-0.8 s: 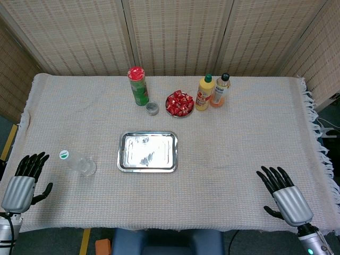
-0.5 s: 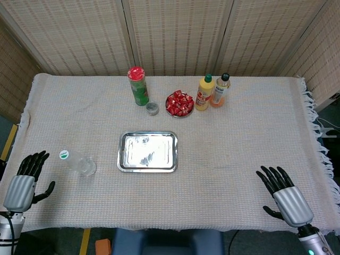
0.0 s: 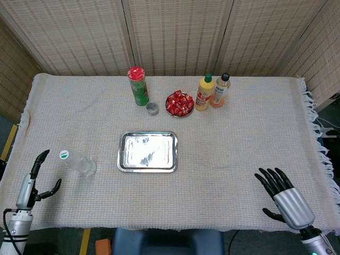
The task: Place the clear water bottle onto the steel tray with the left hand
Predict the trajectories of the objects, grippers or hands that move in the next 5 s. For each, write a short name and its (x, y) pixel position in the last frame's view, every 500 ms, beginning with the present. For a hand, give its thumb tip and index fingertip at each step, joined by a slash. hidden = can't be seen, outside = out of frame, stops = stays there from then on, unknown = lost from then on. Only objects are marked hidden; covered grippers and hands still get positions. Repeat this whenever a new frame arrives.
clear water bottle: (79, 163) (79, 163) (79, 162) (80, 162) (78, 161) (57, 153) (68, 157) (78, 161) (76, 160) (85, 159) (113, 154)
left robot hand: (61, 179)/(49, 150) (75, 176)/(65, 150) (83, 171)/(73, 147) (85, 169)/(79, 148) (83, 167)/(80, 151) (65, 159)/(61, 144) (76, 164)/(74, 147) (86, 169)/(85, 152) (85, 169)/(85, 149) (92, 168)/(93, 149) (117, 160)/(117, 142)

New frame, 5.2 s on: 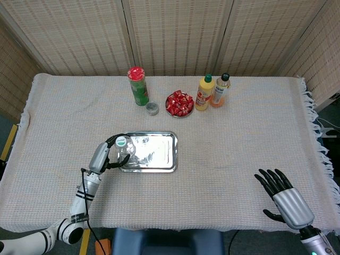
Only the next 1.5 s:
clear water bottle: (126, 150) (137, 150) (137, 148) (136, 148)
left robot hand: (129, 155)/(129, 136) (140, 155)/(138, 136) (139, 157)/(135, 132) (122, 159)/(120, 132)

